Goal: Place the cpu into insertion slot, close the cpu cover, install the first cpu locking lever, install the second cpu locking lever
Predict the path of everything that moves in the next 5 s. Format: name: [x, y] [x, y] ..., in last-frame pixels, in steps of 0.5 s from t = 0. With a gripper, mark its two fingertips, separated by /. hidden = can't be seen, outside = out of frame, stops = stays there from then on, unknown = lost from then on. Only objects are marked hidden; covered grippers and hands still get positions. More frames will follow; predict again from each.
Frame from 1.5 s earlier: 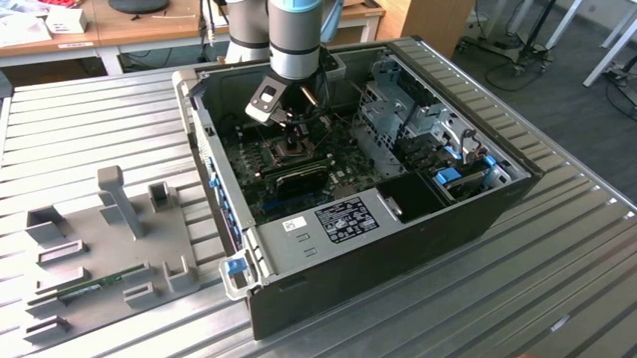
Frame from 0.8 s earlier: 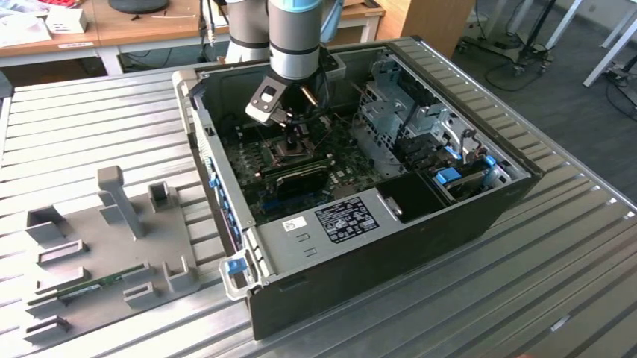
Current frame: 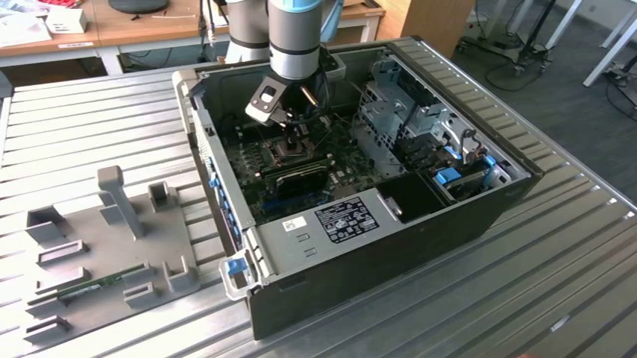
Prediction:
gripper: [293, 147]/[293, 147] [293, 147]/[293, 147] [293, 147]/[293, 147] [293, 147]/[293, 147] [293, 147]/[293, 147] [293, 147]/[293, 146] [293, 144]/[293, 144] [294, 141]/[293, 141] [294, 137]/[294, 137] [294, 133]/[294, 133] [294, 130]/[294, 130]

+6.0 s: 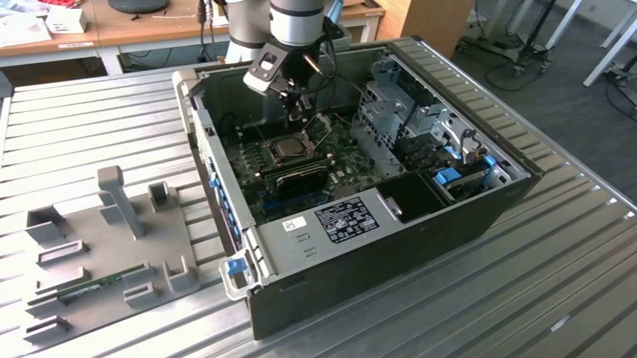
gripper: [294, 127]/[294, 127] [294, 126]/[294, 126] [294, 126]/[294, 126] [294, 126]/[294, 126] [294, 124]/[294, 124] [295, 124]/[295, 124] [298, 123]/[298, 123] [302, 122]/[302, 122] [307, 121]/[307, 120] [312, 119]/[311, 119] [316, 118]/[316, 118]

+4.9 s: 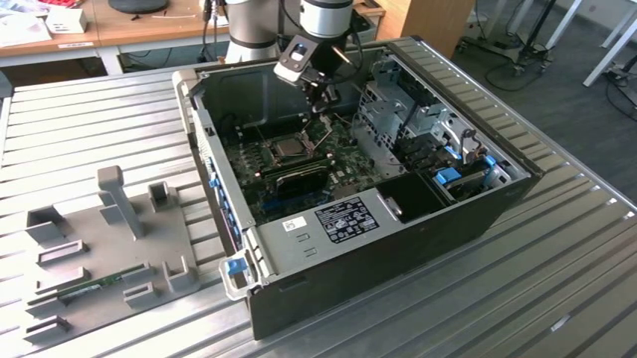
gripper: [315, 119]/[315, 118] [320, 117]/[320, 117] [324, 116]/[324, 116] [328, 115]/[328, 115] [333, 114]/[332, 114] stops

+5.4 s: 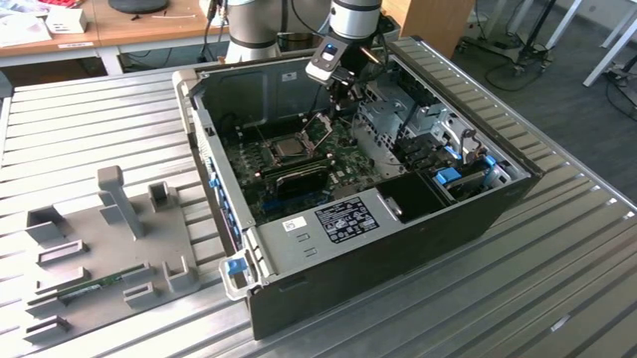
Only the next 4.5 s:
gripper: [337, 115]/[337, 115] [337, 115]/[337, 115] [336, 116]/[336, 116] [335, 117]/[335, 117] [335, 118]/[335, 118] [335, 118]/[335, 118] [332, 119]/[332, 119] [326, 121]/[326, 120] [320, 122]/[320, 122] [314, 124]/[314, 123]

